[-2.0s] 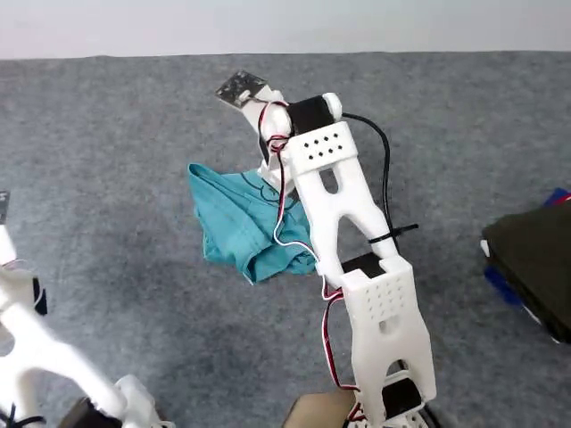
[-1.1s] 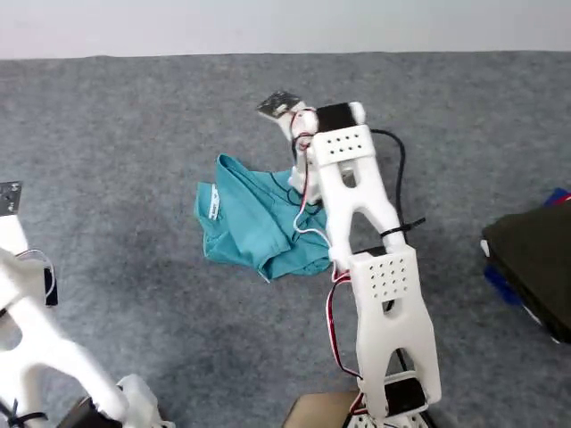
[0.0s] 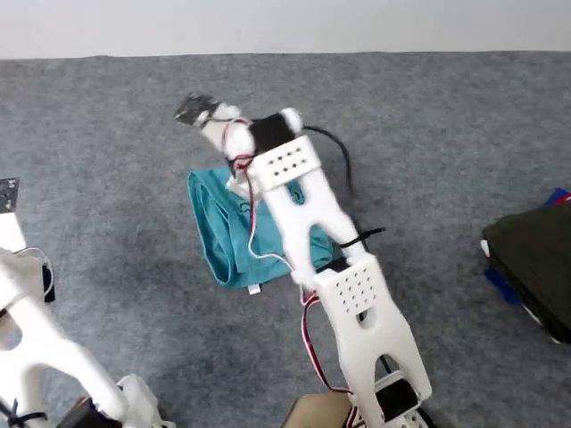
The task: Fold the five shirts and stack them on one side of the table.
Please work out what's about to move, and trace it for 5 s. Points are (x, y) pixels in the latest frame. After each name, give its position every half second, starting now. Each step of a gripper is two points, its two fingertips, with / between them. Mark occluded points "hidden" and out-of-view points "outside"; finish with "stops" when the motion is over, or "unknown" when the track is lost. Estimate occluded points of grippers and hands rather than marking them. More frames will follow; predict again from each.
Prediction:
right gripper: (254, 186)/(260, 182) (218, 218)/(222, 213) (221, 202)/(226, 198) (263, 227)/(268, 223) (260, 244)/(266, 240) (245, 256)/(250, 252) (252, 259)/(257, 255) (274, 256)/(280, 253) (296, 254)/(302, 250) (312, 275)/(319, 272) (305, 255)/(312, 251)

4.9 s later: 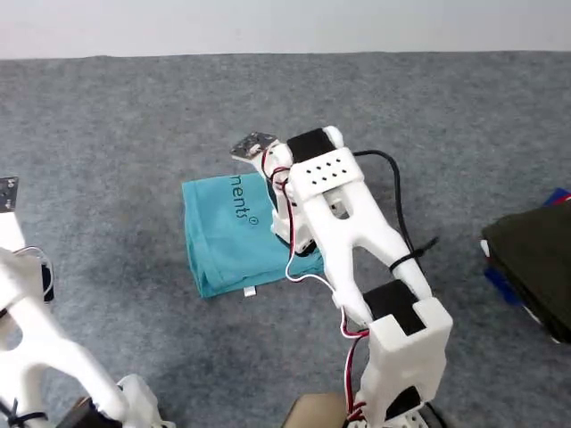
teal printed shirt: (252, 230) (255, 233) (256, 233) (260, 233) (260, 233) (260, 233) (261, 233) (261, 233) (261, 234) (282, 233) (335, 228)
left gripper: (31, 300)/(39, 300) (33, 302)/(41, 301) (37, 301)/(45, 300) (43, 297)/(51, 296) (43, 297)/(51, 296) (45, 299)/(53, 298) (49, 304)/(57, 304) (52, 310)/(60, 310) (55, 316)/(63, 316) stops
right gripper: (302, 250)/(309, 246) (317, 275)/(323, 271) (327, 234)/(334, 230) (328, 259)/(335, 255) (330, 194)/(336, 191) (322, 193)/(330, 189) (317, 192)/(331, 182) (307, 210)/(329, 197) (298, 227)/(328, 211) (316, 233)/(345, 217) (375, 219)/(390, 210)

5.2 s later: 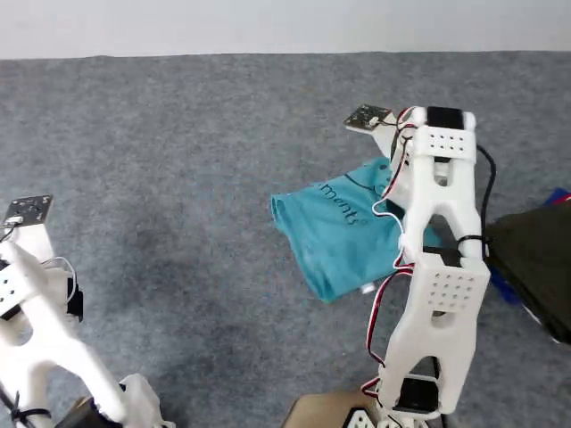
teal printed shirt: (356, 226) (355, 212) (355, 212) (355, 212) (355, 212) (355, 212) (355, 209) (356, 208) (367, 201) (417, 178) (491, 165)
right gripper: (398, 214)/(408, 207) (400, 186)/(407, 178) (390, 153)/(408, 143) (385, 165)/(419, 165) (359, 193)/(399, 192) (350, 215)/(394, 208) (348, 218)/(391, 216) (354, 218)/(390, 230) (374, 208)/(396, 213) (431, 174)/(443, 176) (509, 160)/(520, 164)

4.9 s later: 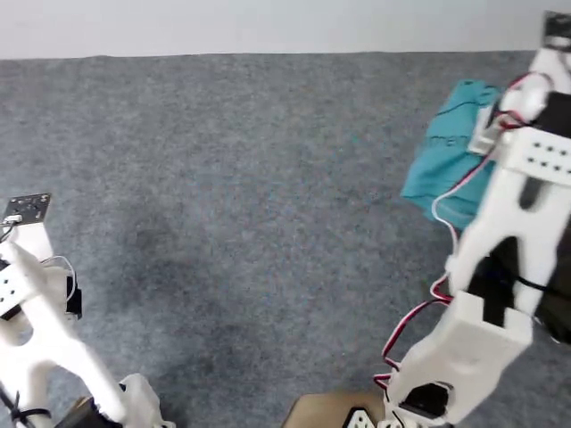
teal printed shirt: (481, 160) (531, 183) (546, 227) (559, 254) (564, 257) stops
left gripper: (56, 317)/(64, 317) (61, 311)/(69, 311) (71, 303)/(79, 304) (71, 303)/(79, 304) (71, 303)/(79, 304) (71, 303)/(79, 304) (74, 307)/(82, 308) (78, 313)/(86, 314) stops
right gripper: (497, 156)/(509, 160) (556, 177)/(567, 183) (569, 224)/(569, 230) (569, 252)/(569, 258) (569, 252)/(569, 265) (569, 244)/(569, 266) (569, 231)/(569, 250) (569, 234)/(569, 249) (569, 263)/(569, 275) (569, 292)/(569, 301) (569, 284)/(569, 292)

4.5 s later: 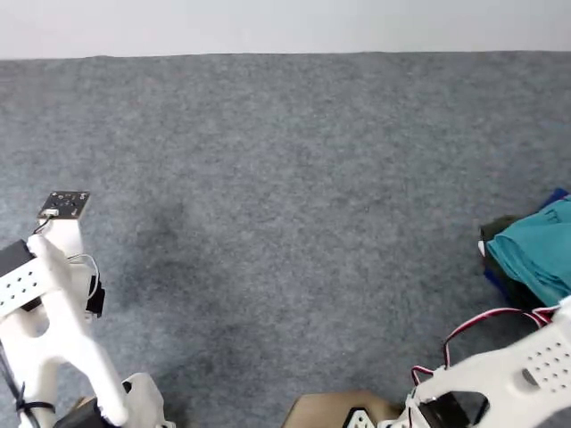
right gripper: (569, 292)/(569, 301) (569, 284)/(569, 292) (569, 276)/(569, 284) (569, 270)/(569, 277) (569, 263)/(569, 271) (569, 269)/(569, 276) (569, 276)/(569, 283) (567, 241)/(569, 247) (557, 230)/(562, 234) (547, 234)/(554, 238) (530, 234)/(537, 238)

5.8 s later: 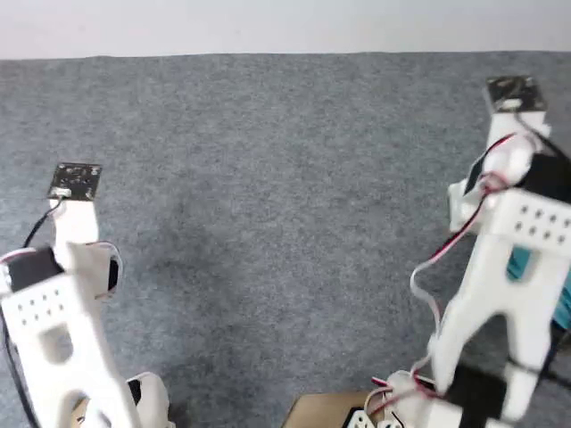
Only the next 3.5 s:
left gripper: (92, 280)/(100, 281) (119, 286)/(127, 287) (148, 280)/(156, 281) (170, 279)/(178, 281) (178, 280)/(186, 282) (170, 281)/(178, 283) (157, 281)/(165, 283) (150, 282)/(158, 283)
right gripper: (485, 216)/(493, 218) (434, 259)/(443, 261) (413, 280)/(421, 281) (392, 303)/(400, 302) (385, 311)/(393, 310) stops

